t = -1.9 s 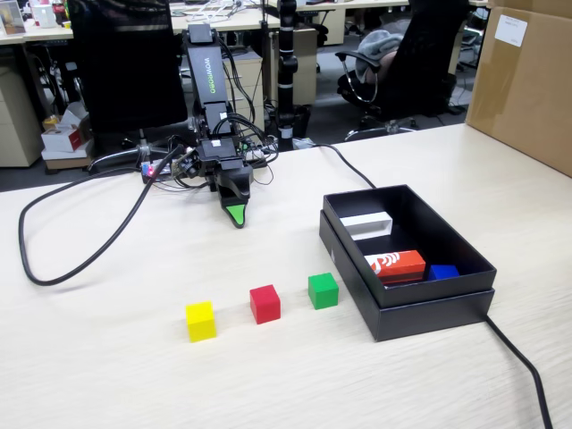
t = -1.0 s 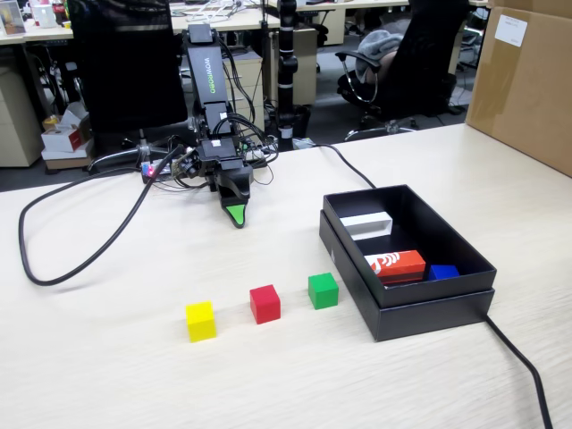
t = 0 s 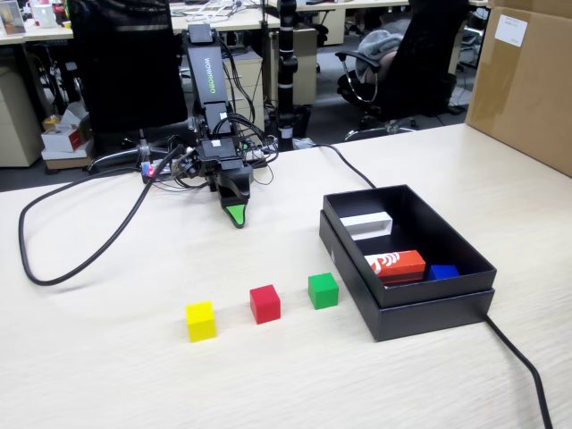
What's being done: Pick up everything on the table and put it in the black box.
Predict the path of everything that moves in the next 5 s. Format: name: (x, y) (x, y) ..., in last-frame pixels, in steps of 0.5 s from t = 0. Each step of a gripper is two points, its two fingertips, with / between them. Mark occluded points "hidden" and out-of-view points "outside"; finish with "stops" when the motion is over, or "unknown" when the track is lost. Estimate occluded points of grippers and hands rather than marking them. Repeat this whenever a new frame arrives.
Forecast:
green cube: (324, 290) (324, 290) (324, 290) (324, 290) (324, 290) (324, 290) (324, 290) (324, 290) (319, 283) (316, 268) (321, 208)
black robot gripper: (240, 226)/(245, 200) (242, 226)/(248, 200) (245, 225)/(254, 208) (293, 198)/(306, 190) (306, 239)/(321, 242) (315, 264)/(331, 273) (319, 279)/(336, 290) (320, 284)/(338, 297) (321, 285)/(332, 295) (319, 272)/(329, 280) (321, 212)/(336, 218)

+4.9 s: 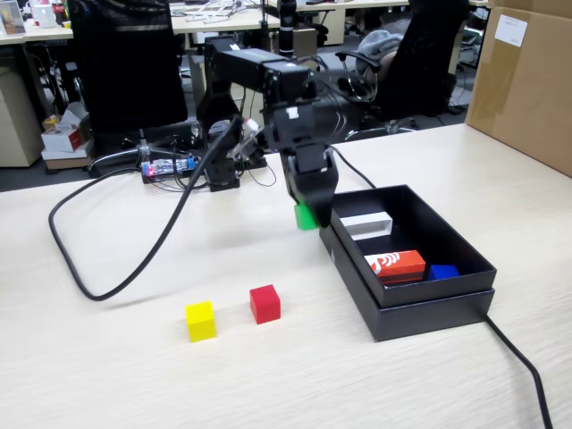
green cube: (309, 214) (368, 181) (370, 212) (384, 242) (388, 248) stops
red cube: (265, 304) (265, 304) (265, 304) (265, 304) (265, 304) (265, 304) (265, 304) (265, 304) (262, 296) (294, 240) (352, 155)
black robot gripper: (309, 219)/(324, 226) (368, 183)/(387, 187) (368, 212)/(389, 219) (370, 209)/(393, 212) (311, 195)/(326, 181) (250, 258)/(256, 266) (254, 281)/(265, 292) (256, 293)/(269, 305) (256, 294)/(265, 306) (289, 245)/(301, 252) (346, 164)/(364, 162)

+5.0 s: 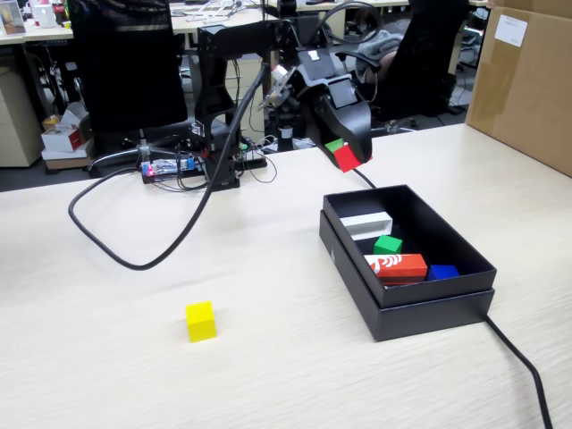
red cube: (352, 155) (365, 197) (377, 239) stops
yellow cube: (201, 322) (201, 322) (201, 322) (201, 322) (201, 322) (201, 322) (201, 322) (201, 322) (202, 317) (226, 262) (321, 184)
black robot gripper: (346, 164)/(364, 162) (349, 186)/(370, 186) (353, 209)/(375, 211) (312, 198)/(329, 189) (229, 233)/(229, 231) (191, 277)/(182, 287) (193, 300)/(185, 314) (198, 314)/(196, 329) (200, 313)/(199, 328) (224, 260)/(226, 270) (314, 186)/(327, 188)

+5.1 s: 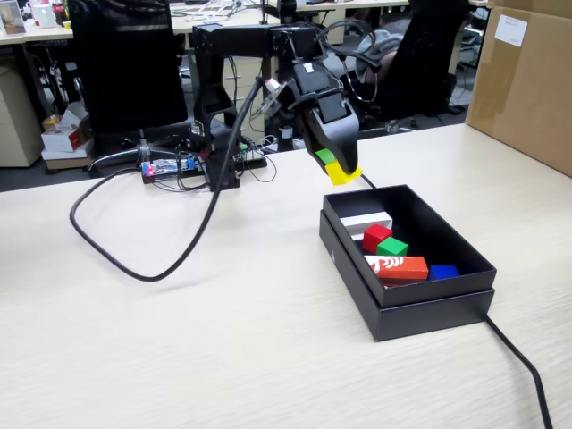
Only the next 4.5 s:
yellow cube: (342, 169) (363, 202) (357, 245) stops
black robot gripper: (335, 172)/(350, 172) (354, 204)/(374, 206) (353, 216)/(382, 214) (335, 187)/(363, 165) (256, 214)/(271, 200) (237, 223)/(242, 200) (242, 224)/(245, 198) stops

